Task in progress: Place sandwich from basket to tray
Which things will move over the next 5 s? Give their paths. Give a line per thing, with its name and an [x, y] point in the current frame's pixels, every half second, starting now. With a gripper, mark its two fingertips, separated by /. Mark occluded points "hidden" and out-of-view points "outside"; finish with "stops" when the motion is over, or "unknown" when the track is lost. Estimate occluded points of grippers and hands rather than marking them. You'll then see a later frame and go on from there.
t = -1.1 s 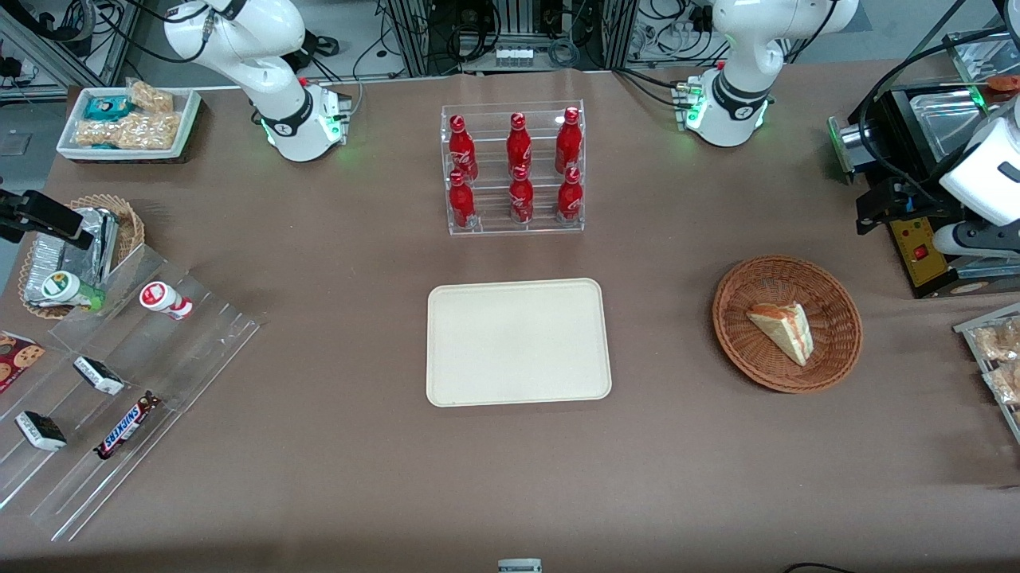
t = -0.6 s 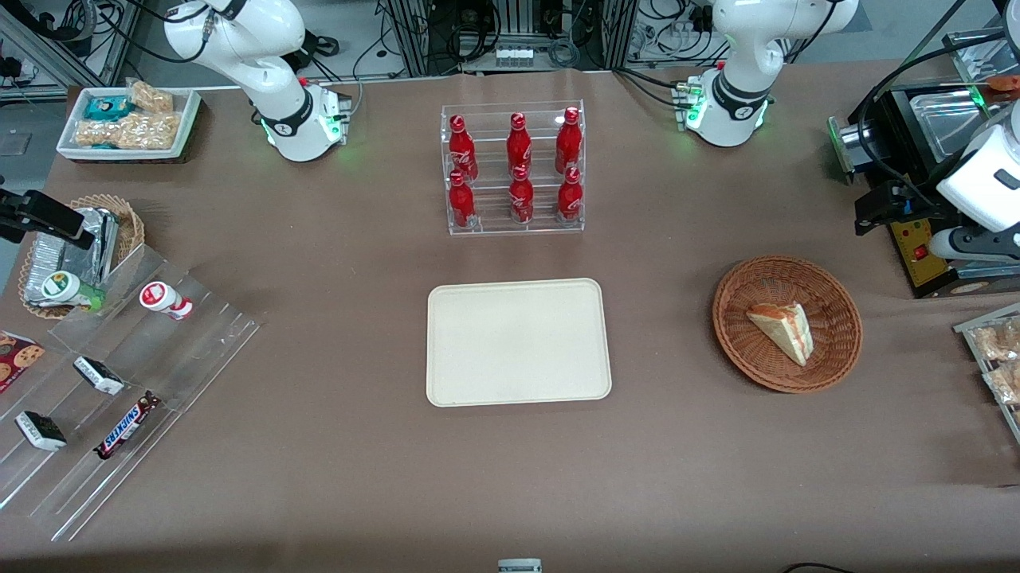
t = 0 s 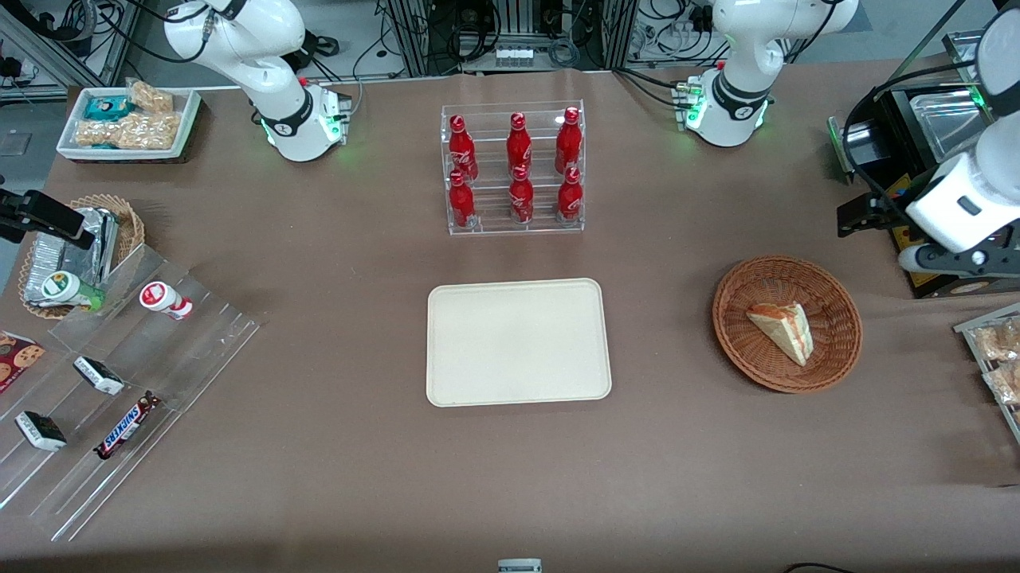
triangular sandwich: [784, 331] [784, 331] [784, 331] [784, 331] [786, 330] [755, 329] [654, 331] [555, 335] [512, 340] [510, 348] [510, 349]
gripper: [842, 231]/[907, 234] [808, 270]/[862, 263] [792, 312]/[835, 288] [787, 329]/[815, 297] [781, 327]/[796, 308] [782, 325]/[787, 319] [650, 307]/[657, 304] [541, 310]/[548, 309] [513, 325]/[519, 324] [512, 331]/[520, 330] [497, 337]/[535, 333]

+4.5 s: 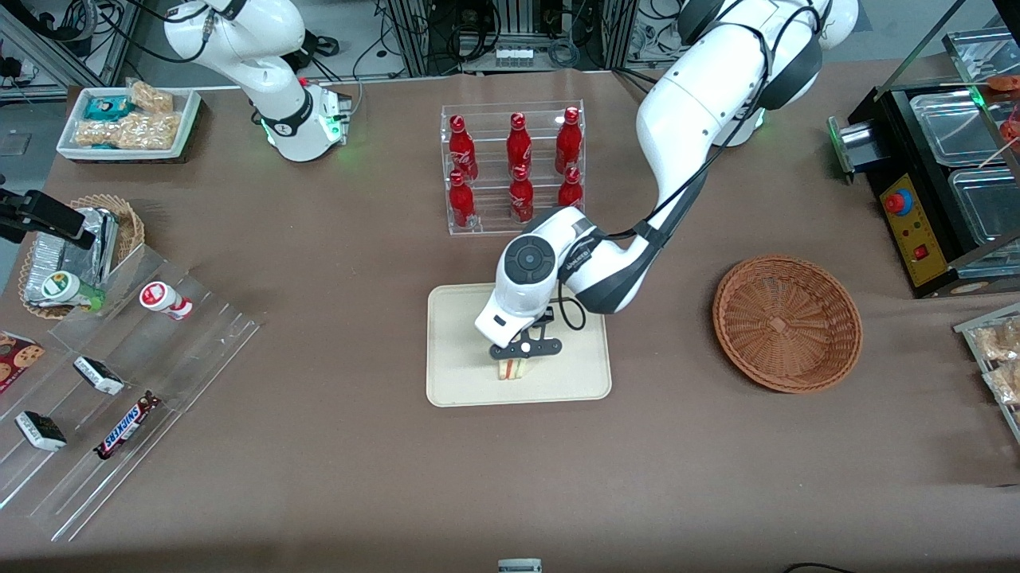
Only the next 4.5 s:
gripper: [510, 331]/[521, 330] [495, 336]/[537, 332] [526, 325]/[577, 315] [565, 320]/[618, 306] [652, 321]/[706, 307] [711, 293]/[767, 281] [813, 234]/[875, 234] [830, 234]/[895, 238] stops

